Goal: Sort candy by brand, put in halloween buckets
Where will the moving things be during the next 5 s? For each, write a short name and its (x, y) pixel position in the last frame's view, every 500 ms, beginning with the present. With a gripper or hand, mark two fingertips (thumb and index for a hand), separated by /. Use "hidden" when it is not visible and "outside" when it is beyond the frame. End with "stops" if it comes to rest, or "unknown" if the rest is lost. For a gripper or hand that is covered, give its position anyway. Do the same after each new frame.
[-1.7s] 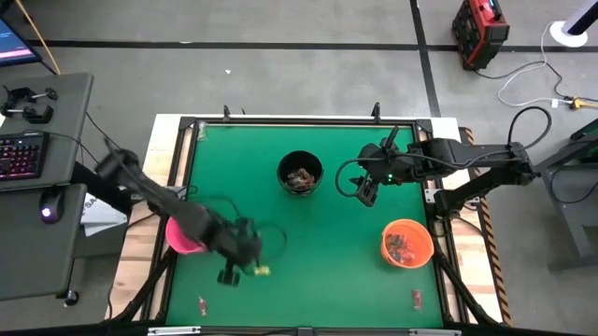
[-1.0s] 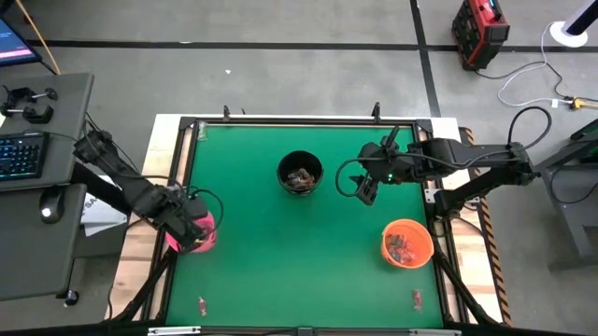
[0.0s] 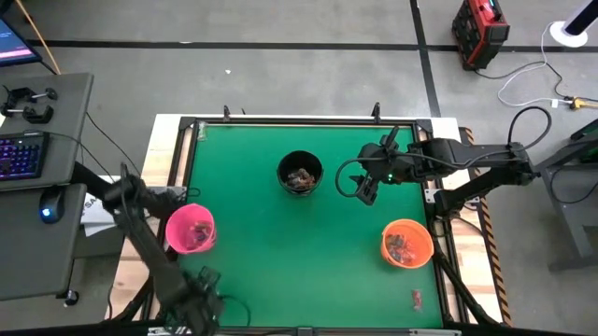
robot's left gripper: (202, 298)/(193, 313) (207, 302)/(196, 315) (207, 300)/(203, 306) (246, 252)/(246, 252) (228, 203)/(228, 203) (255, 221)/(254, 230) (265, 218)/(262, 230) (260, 217)/(257, 230) (262, 222)/(261, 223) (249, 210)/(249, 210) (201, 228)/(201, 229)

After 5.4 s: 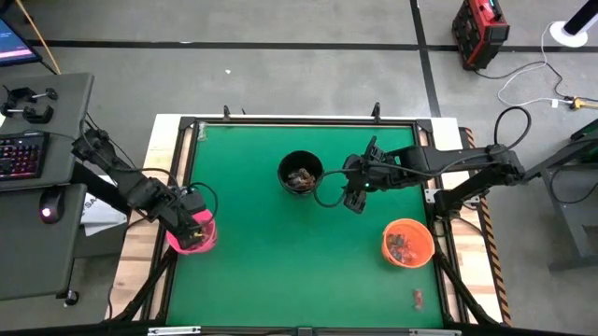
robot's left gripper: (191, 220)/(196, 230) (242, 201)/(246, 213) (248, 179)/(255, 189) (249, 177)/(255, 188) (249, 177)/(255, 188) (250, 179)/(256, 190) (250, 179)/(256, 190) (250, 180)/(256, 191) stops
robot's right gripper: (342, 187)/(350, 172) (365, 221)/(370, 207) (401, 295)/(413, 284) (422, 328)/(434, 314) (415, 309)/(425, 295) (417, 309)/(424, 294) (420, 303)/(420, 302) (410, 307)/(410, 307) (412, 320)/(415, 310) (415, 316)/(419, 302) (415, 321)/(415, 321)

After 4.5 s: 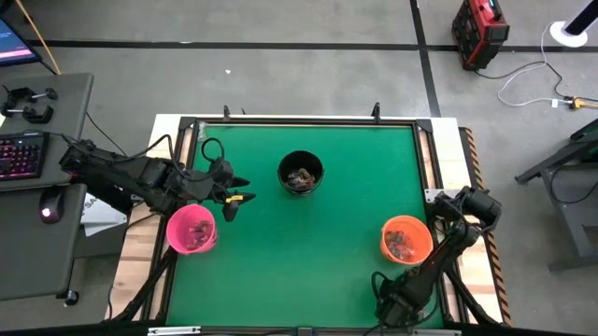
robot's left gripper: (250, 184)/(255, 195) (250, 184)/(255, 195) (261, 185)/(263, 197) (261, 164)/(263, 177) (257, 155)/(261, 168) (254, 134)/(261, 144) (255, 108)/(262, 114) (227, 93)/(240, 98) (214, 111)/(226, 112) (203, 116)/(215, 116) (201, 126)/(209, 125)
robot's right gripper: (415, 316)/(419, 302) (415, 321)/(415, 321) (380, 272)/(380, 272) (359, 215)/(359, 215) (355, 209)/(355, 209) (407, 231)/(407, 231) (399, 247)/(405, 240) (372, 204)/(383, 196) (365, 178)/(378, 173) (366, 176)/(379, 169) (367, 173)/(380, 167)

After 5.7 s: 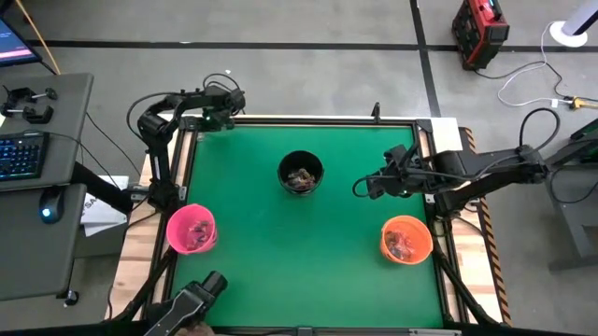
green candy in clear wrapper: (202, 132) (202, 132) (202, 132) (221, 136) hidden hidden (389, 227) (400, 238) (397, 243) stops
robot's left gripper: (200, 131)/(204, 131) (200, 129)/(204, 130) (206, 135)/(206, 135) (227, 137)/(227, 137) (276, 119)/(276, 119) (353, 187)/(353, 187) (393, 237)/(393, 237) (399, 227)/(400, 234) (400, 227)/(400, 242) (380, 204)/(381, 217) (324, 151)/(325, 152)
robot's right gripper: (367, 176)/(380, 170) (366, 179)/(380, 173) (368, 181)/(382, 175) (369, 181)/(382, 175) (373, 159)/(388, 152) (393, 113)/(405, 112) (388, 114)/(397, 114) (383, 115)/(393, 116) (393, 126)/(401, 126) (400, 163)/(409, 159) (395, 181)/(401, 176)

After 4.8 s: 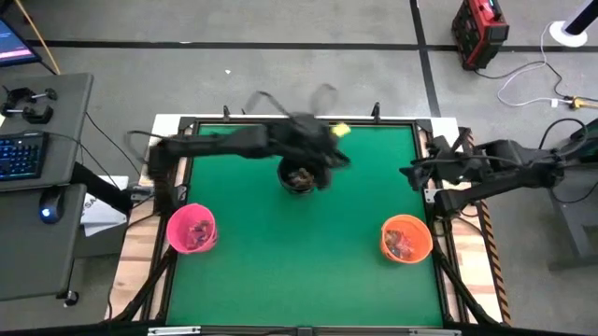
robot's left gripper: (352, 163)/(352, 168) (285, 151)/(285, 151) (248, 172)/(248, 172) (241, 180)/(241, 180) (241, 181)/(241, 181) (240, 181)/(240, 181) (230, 180)/(230, 180) (233, 185)/(233, 185) (234, 187)/(234, 187) stops
robot's right gripper: (400, 168)/(410, 162) (372, 202)/(372, 202) (356, 200)/(356, 200) (362, 212)/(362, 212) (358, 199)/(358, 199) (368, 193)/(368, 193) (366, 192)/(366, 192) (376, 190)/(376, 190) stops

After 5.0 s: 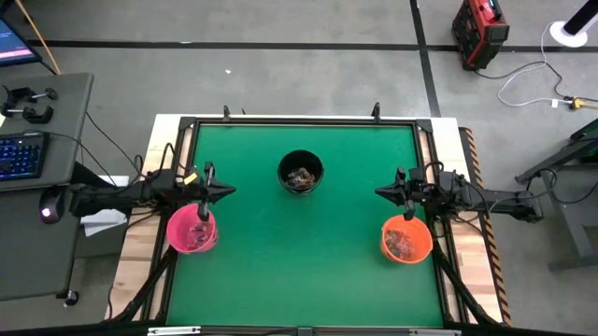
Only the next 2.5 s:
hand on the left: outside outside outside (14, 224)/(30, 214) (34, 200)/(50, 188) (33, 201)/(47, 189)

